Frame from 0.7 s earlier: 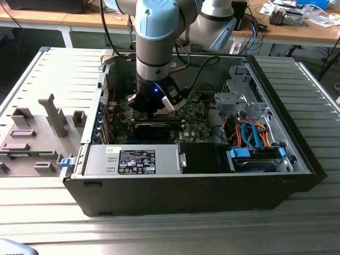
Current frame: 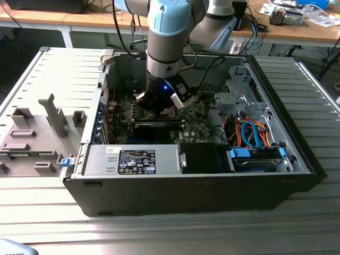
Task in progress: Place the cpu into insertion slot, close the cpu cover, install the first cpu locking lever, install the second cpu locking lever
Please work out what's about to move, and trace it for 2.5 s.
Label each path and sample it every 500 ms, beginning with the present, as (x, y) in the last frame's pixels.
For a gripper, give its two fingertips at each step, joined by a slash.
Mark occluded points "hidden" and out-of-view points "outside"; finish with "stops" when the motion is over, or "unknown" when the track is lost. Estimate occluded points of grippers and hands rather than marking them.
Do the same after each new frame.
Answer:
gripper: (157, 118)/(157, 118) (162, 112)/(161, 112) (162, 105)/(162, 106) (162, 101)/(162, 101) stops

